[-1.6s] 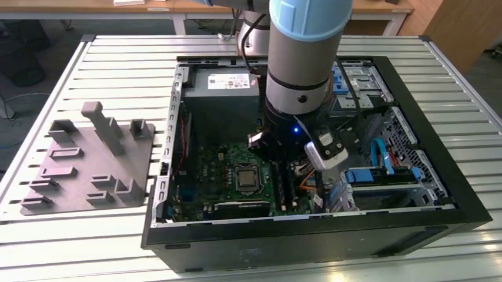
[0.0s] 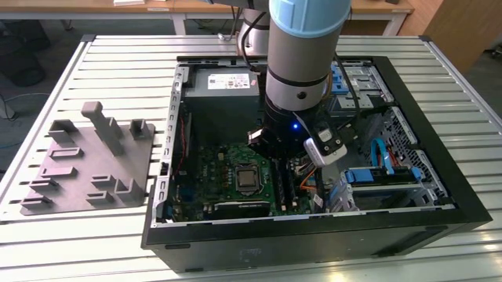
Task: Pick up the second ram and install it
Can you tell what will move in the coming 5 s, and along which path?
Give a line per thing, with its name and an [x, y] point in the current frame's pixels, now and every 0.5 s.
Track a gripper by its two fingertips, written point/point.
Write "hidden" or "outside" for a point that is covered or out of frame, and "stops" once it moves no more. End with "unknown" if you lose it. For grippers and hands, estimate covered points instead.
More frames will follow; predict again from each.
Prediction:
gripper: [282, 169]/[282, 169] [282, 169]/[282, 169] [281, 165]/[280, 165] [279, 159]/[279, 159] [278, 155]/[278, 155] [277, 154]/[277, 154] [277, 154]/[277, 154] [277, 153]/[277, 153] [278, 153]/[278, 153] [279, 161]/[279, 161] [281, 171]/[281, 171]

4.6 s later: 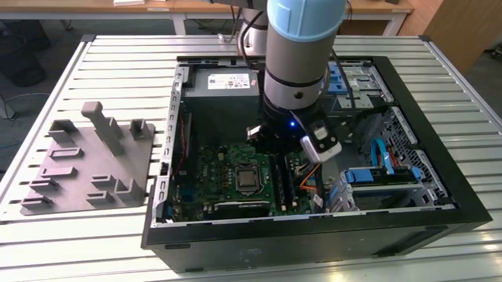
gripper: [280, 163]/[280, 163] [281, 174]/[281, 174] [282, 183]/[282, 183] [283, 188]/[283, 188] [283, 189]/[283, 189] [283, 187]/[283, 187] [282, 180]/[282, 180] [280, 170]/[280, 170] [279, 163]/[279, 163] [281, 158]/[281, 158] [282, 151]/[282, 151]

